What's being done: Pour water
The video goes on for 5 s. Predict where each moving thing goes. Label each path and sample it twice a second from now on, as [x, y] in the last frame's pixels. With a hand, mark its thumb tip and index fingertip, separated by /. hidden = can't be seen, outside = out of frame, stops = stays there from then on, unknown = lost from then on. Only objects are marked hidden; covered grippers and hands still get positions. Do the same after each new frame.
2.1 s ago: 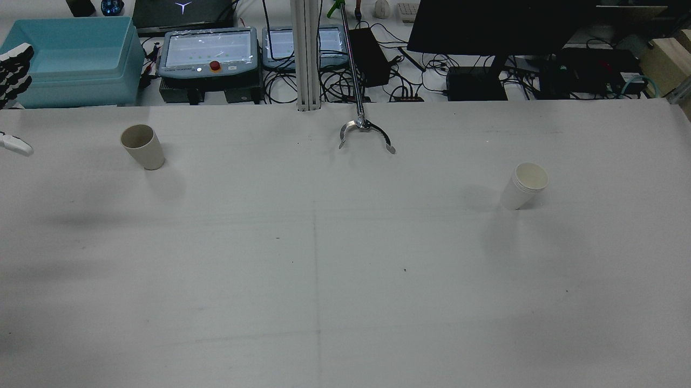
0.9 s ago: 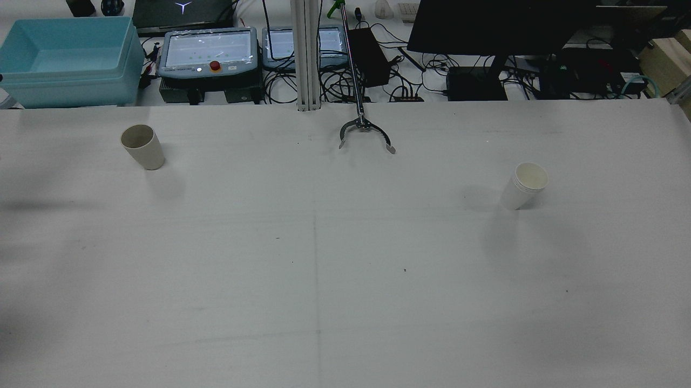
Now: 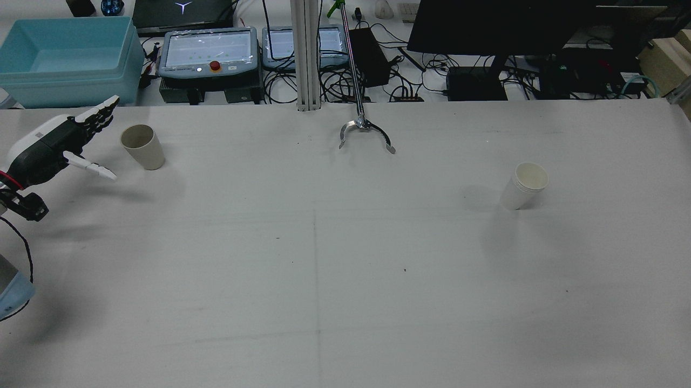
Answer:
left robot hand: [116, 178]/[118, 97] [114, 166]/[112, 91] [114, 166]/[111, 93] [132, 174]/[131, 101] [147, 164]/[142, 93] [152, 170]/[150, 102] [154, 173]/[153, 106] [148, 168]/[144, 103] [149, 168]/[146, 104] [153, 168]/[147, 101] [158, 167]/[149, 98]

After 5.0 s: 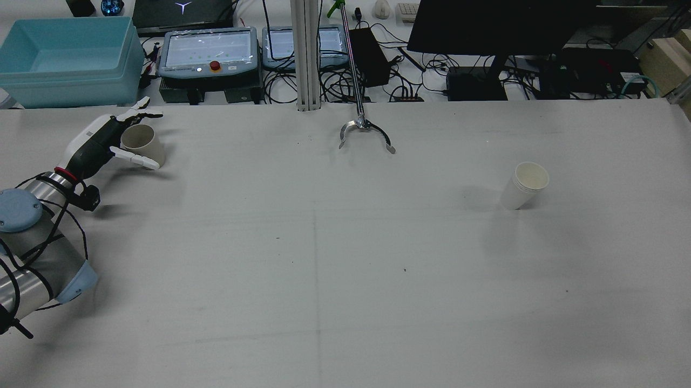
beige paper cup: [142, 147] [143, 147] [143, 147] [140, 145] [137, 126] [144, 120] [142, 113] [136, 111] [131, 111] stops
left robot hand: [158, 167]/[149, 98] [157, 169]/[151, 104] [156, 170]/[154, 108] [155, 168]/[160, 113] [152, 152]/[161, 97] [158, 149]/[173, 92] [156, 139]/[173, 85] [150, 137]/[166, 83] [145, 138]/[161, 83] stops
right robot hand: outside outside outside outside outside [611, 94]/[600, 55] [567, 129]/[563, 70] [552, 155]/[554, 103] [543, 178]/[549, 126] [529, 187]/[535, 136] [518, 194]/[527, 146]

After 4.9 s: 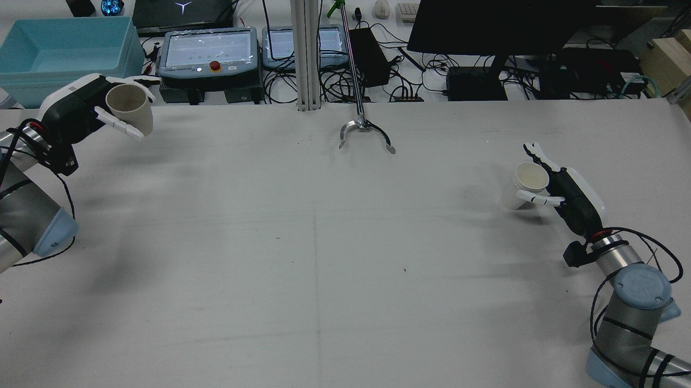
left robot hand: [142, 136]/[161, 81] [142, 136]/[161, 81] [142, 137]/[161, 81] [141, 140]/[160, 83] [140, 144]/[158, 86] [138, 148]/[157, 89] stops
right robot hand: [517, 193]/[525, 144] [523, 199]/[533, 154] [530, 204]/[542, 163] [527, 199]/[542, 157] [523, 192]/[542, 150] [520, 185]/[541, 142] [521, 184]/[541, 142] [522, 184]/[542, 143] [521, 185]/[540, 144] [515, 187]/[531, 147] [507, 188]/[519, 151]

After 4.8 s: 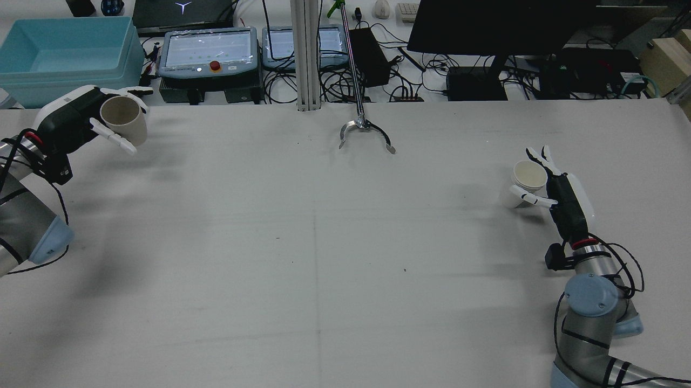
beige paper cup: [124, 121] [123, 121] [122, 122] [158, 116] [197, 110] [232, 109] [265, 120] [301, 135] [375, 175] [390, 194] [393, 196]
stack of white paper cups: [524, 184] [520, 184] [520, 186] [521, 180] [522, 172] [523, 156] [527, 132] [533, 107] [516, 98] [472, 94] [445, 110]
left robot hand: [135, 151]/[153, 91] [135, 151]/[152, 91] [134, 152]/[151, 93] [168, 148]/[187, 87] [205, 144]/[227, 81] [239, 144]/[263, 79] [270, 158]/[296, 92] [302, 174]/[331, 107] [369, 220]/[406, 153] [384, 237]/[421, 170] [385, 239]/[423, 172]
right robot hand: [511, 189]/[527, 149] [503, 188]/[510, 154] [503, 187]/[504, 170] [505, 178]/[505, 161] [506, 168]/[506, 150] [505, 146]/[506, 127] [507, 120]/[508, 102] [510, 96]/[510, 78] [492, 91]/[493, 68] [442, 99]/[444, 69] [412, 128]/[413, 85]

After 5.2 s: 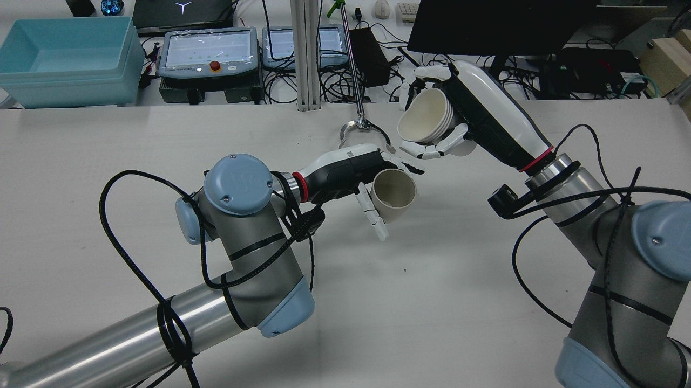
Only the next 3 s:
beige paper cup: [393, 195] [391, 190] [369, 166] [348, 141] [325, 117] [237, 106] [151, 116]
stack of white paper cups: [435, 122] [440, 144] [464, 123] [488, 101] [512, 80] [531, 72] [541, 74]
left robot hand: [384, 238]/[423, 171] [383, 232]/[420, 167] [365, 207]/[399, 142] [346, 181]/[379, 117] [325, 156]/[356, 92] [242, 140]/[268, 81] [160, 148]/[181, 91]
right robot hand: [402, 145]/[403, 95] [407, 174]/[404, 119] [429, 145]/[428, 94] [450, 116]/[452, 68] [472, 88]/[476, 44] [497, 66]/[505, 30] [510, 60]/[519, 28]

